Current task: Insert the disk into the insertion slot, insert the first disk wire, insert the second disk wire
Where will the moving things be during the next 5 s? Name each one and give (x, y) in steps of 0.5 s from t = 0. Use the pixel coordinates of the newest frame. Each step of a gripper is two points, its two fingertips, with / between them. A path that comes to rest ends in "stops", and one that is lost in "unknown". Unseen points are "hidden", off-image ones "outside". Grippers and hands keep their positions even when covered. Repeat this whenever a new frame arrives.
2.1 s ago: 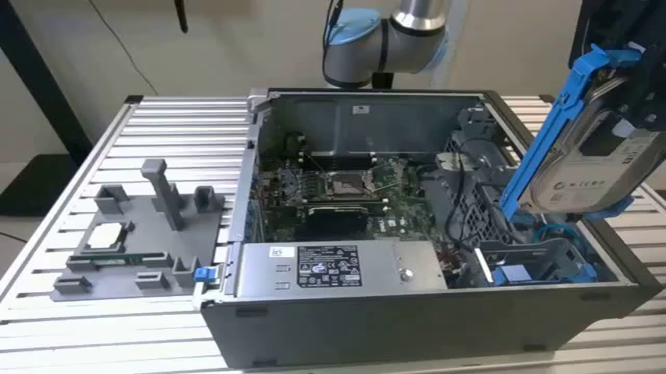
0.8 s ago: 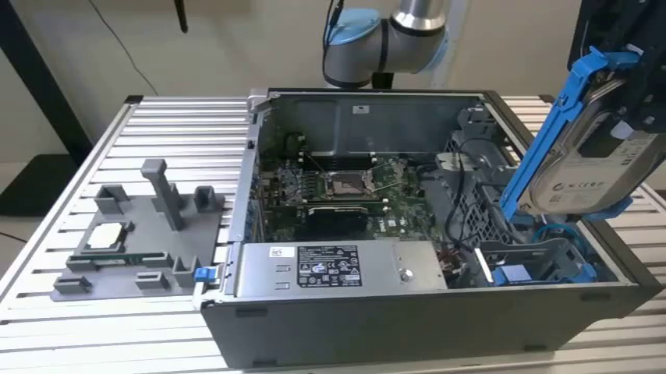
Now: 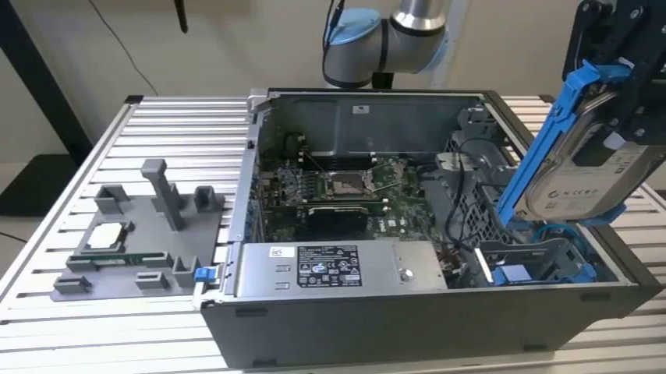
hard disk in blue caddy: (589, 153) (586, 156) (586, 157) (584, 158) (583, 159) (581, 160) (580, 160) (579, 160) (577, 164) (574, 171) (574, 173)
gripper: (576, 154)/(576, 154) (575, 157)/(575, 157) (575, 157)/(575, 157) (574, 158)/(574, 158) (572, 159)/(572, 159) (571, 159)/(571, 159) (569, 160)/(569, 160) (569, 160)/(569, 160) (566, 164)/(566, 164) (565, 172)/(565, 172) (565, 175)/(565, 175)

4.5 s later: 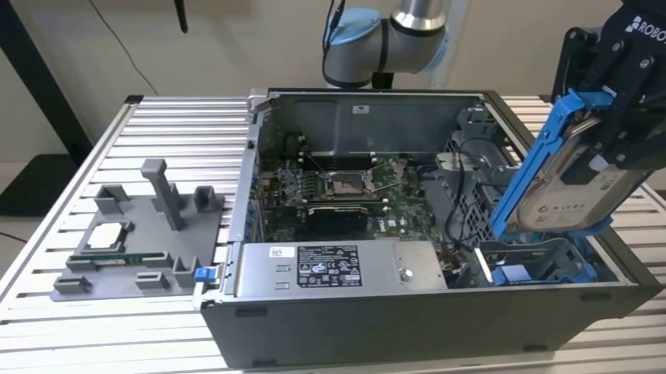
hard disk in blue caddy: (574, 171) (574, 173) (574, 174) (573, 175) (571, 178) (571, 178) (570, 179) (569, 181) (567, 183) stops
gripper: (565, 172)/(565, 172) (565, 175)/(565, 175) (564, 175)/(564, 175) (564, 177)/(564, 177) (563, 178)/(563, 178) (562, 179)/(562, 179) (561, 180)/(561, 180) (561, 181)/(561, 181) (559, 183)/(559, 183) stops

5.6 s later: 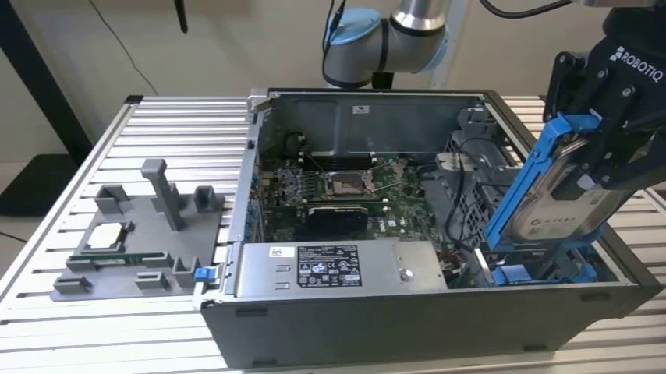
hard disk in blue caddy: (565, 188) (564, 190) (562, 193) (560, 196) (561, 200) (560, 203) (558, 205) (555, 208) (553, 212) (549, 218) (544, 223)
gripper: (556, 188)/(556, 188) (554, 190)/(554, 190) (552, 193)/(552, 193) (549, 198)/(549, 198) (552, 201)/(552, 201) (551, 203)/(551, 203) (549, 203)/(549, 203) (547, 207)/(547, 207) (546, 211)/(546, 211) (541, 217)/(541, 217) (537, 222)/(537, 222)

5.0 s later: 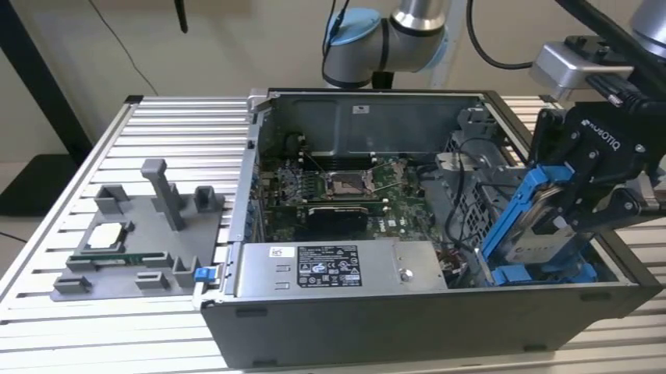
hard disk in blue caddy: (544, 223) (535, 235) (518, 260) (514, 269) stops
gripper: (537, 222)/(537, 222) (529, 208)/(549, 236) (523, 184)/(568, 251) (526, 178)/(573, 244) (522, 168)/(565, 234) (521, 161)/(561, 227) (521, 156)/(560, 219) (520, 154)/(558, 216) (516, 149)/(552, 209) stops

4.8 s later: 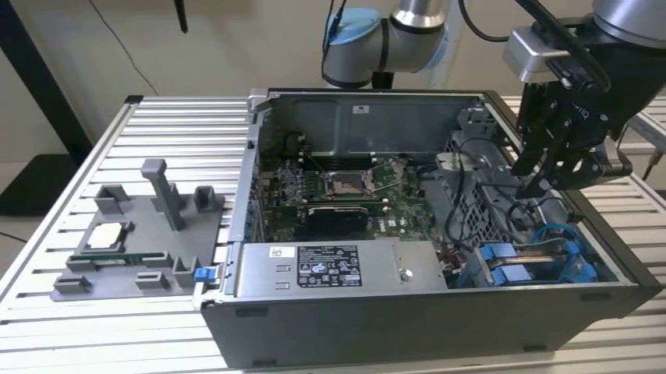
gripper: (514, 149)/(550, 207) (513, 149)/(549, 207) (514, 151)/(551, 209) (513, 153)/(550, 211) (525, 188)/(525, 188) (524, 189)/(524, 189) (525, 190)/(525, 190) (527, 194)/(527, 194) (528, 197)/(528, 197) (530, 202)/(530, 202) (534, 209)/(534, 209)

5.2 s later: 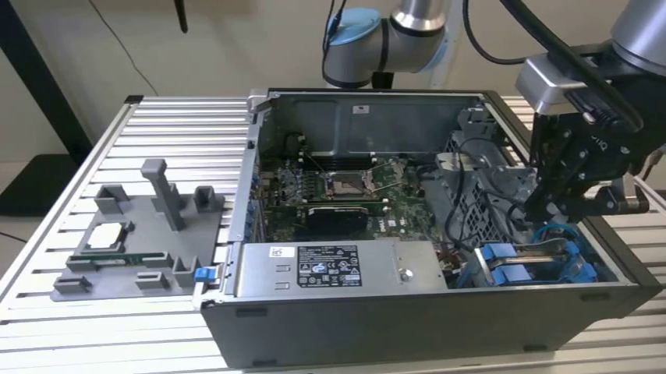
gripper: (536, 213)/(536, 213) (544, 225)/(544, 225) (551, 237)/(551, 237) (557, 248)/(557, 248) (562, 257)/(562, 257) (564, 261)/(564, 261) (564, 262)/(564, 262) (564, 263)/(564, 263) (564, 265)/(564, 265) (563, 265)/(563, 265) (555, 252)/(555, 252)

